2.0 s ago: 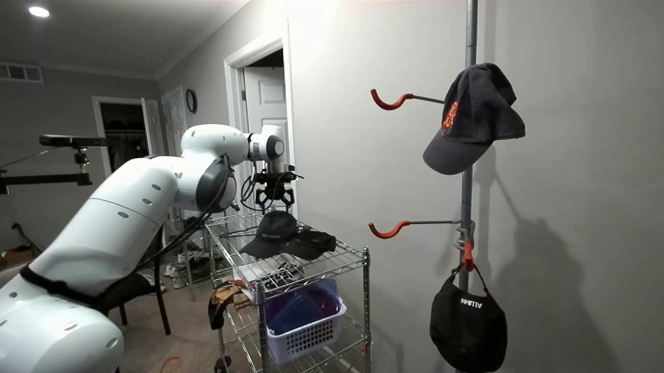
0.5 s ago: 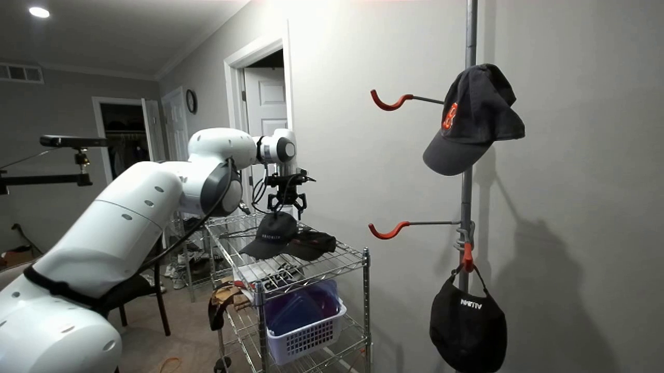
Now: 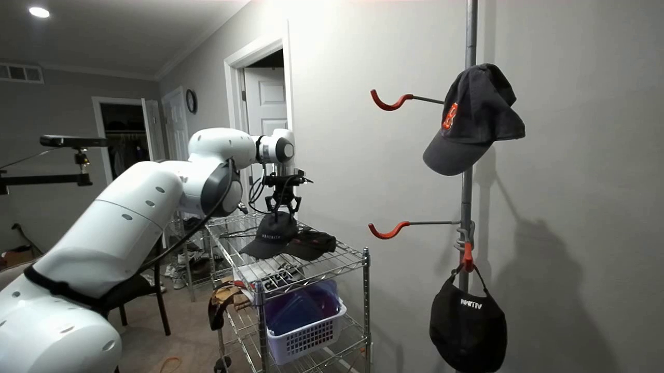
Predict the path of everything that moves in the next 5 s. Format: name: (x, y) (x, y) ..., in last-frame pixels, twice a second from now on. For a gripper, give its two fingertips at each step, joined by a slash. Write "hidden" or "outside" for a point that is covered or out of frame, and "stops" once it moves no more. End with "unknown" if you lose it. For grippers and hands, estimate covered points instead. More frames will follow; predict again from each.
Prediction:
dark gray cap with white lettering: (271, 235) (270, 236) (272, 233) (277, 220) (279, 192) (287, 169) (300, 169) (303, 187) (305, 205) (314, 220) (322, 223)
gripper: (291, 222)/(277, 222) (283, 223)/(280, 223) (281, 221)/(281, 221) (275, 201)/(274, 201) (276, 169)/(275, 169) (281, 142)/(280, 142) (292, 141)/(291, 142) (295, 156)/(294, 157) (296, 172)/(295, 173) (308, 194)/(307, 194) (309, 195)/(308, 195)

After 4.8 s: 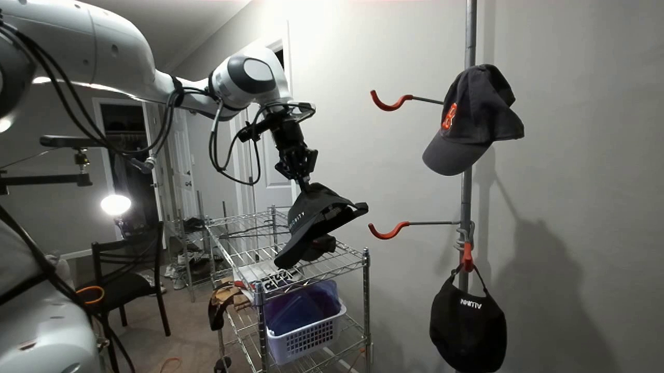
dark gray cap with white lettering: (317, 221) (329, 227) (343, 231) (357, 234) (370, 238) (370, 253) (377, 258) (370, 271) (371, 260) stops
gripper: (308, 192)/(307, 192) (320, 201)/(319, 201) (345, 191)/(344, 191) (360, 210)/(359, 210) (363, 214)/(362, 214) (362, 215)/(361, 216) (368, 216)/(357, 219) (372, 209)/(348, 216) (355, 198)/(328, 207) (335, 200)/(310, 209) (314, 202)/(290, 210)

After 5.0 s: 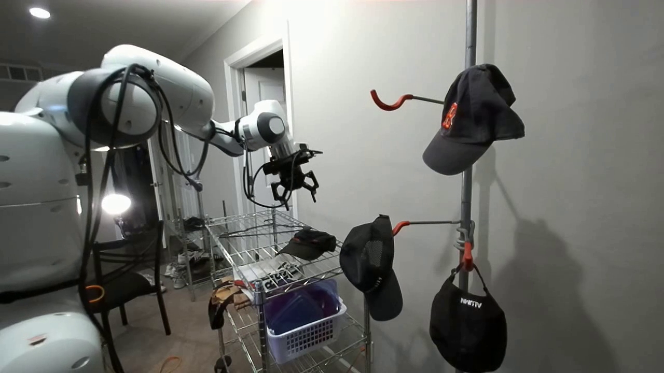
black cap with red lettering: (309, 245) (309, 245) (309, 245) (309, 245) (309, 245) (309, 245) (309, 245) (308, 244) (306, 243) (309, 238) (316, 219)
gripper: (314, 202)/(290, 210) (305, 203)/(283, 210) (301, 207)/(278, 211) (299, 210)/(277, 215) (298, 222)/(276, 225) (299, 231)/(277, 234) (301, 235)/(279, 238) (299, 243)/(283, 245) (294, 245)/(289, 245) (295, 239)/(294, 239) (304, 213)/(303, 214)

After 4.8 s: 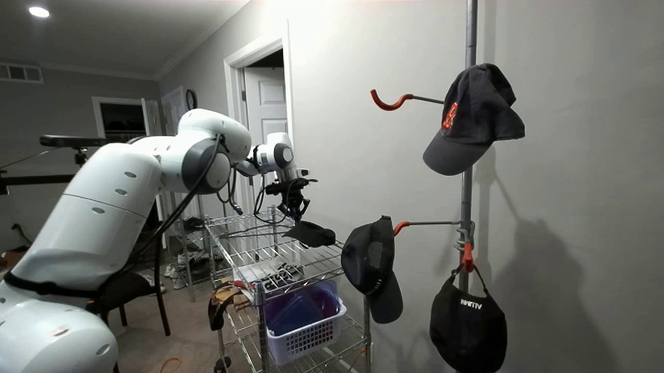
black cap with red lettering: (311, 234) (323, 197) (330, 162) (328, 132) (325, 106) (325, 92) (335, 74) (347, 61) (359, 49) stops
gripper: (300, 225)/(299, 226) (311, 192)/(310, 192) (317, 154)/(316, 154) (313, 128)/(312, 129) (312, 99)/(312, 100) (314, 76)/(313, 78) (324, 59)/(324, 61) (338, 51)/(337, 52) (345, 35)/(345, 37) (344, 30)/(344, 32) (349, 39)/(348, 41)

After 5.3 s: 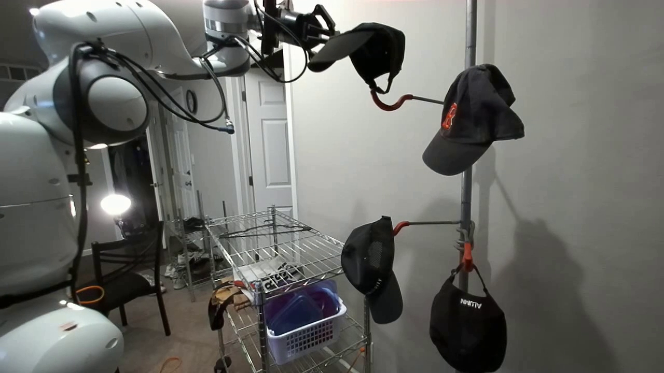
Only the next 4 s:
black cap with red lettering: (363, 52) (366, 67) (368, 81) (381, 128) (384, 141) (383, 141) (382, 140) (389, 138) (378, 141)
gripper: (349, 40)/(349, 42) (355, 67)/(354, 68) (355, 73)/(354, 75) (355, 74)/(351, 85) (354, 63)/(344, 90) (343, 65)/(331, 97) (329, 82)/(314, 111) (313, 90)/(298, 119) (316, 99)/(300, 127)

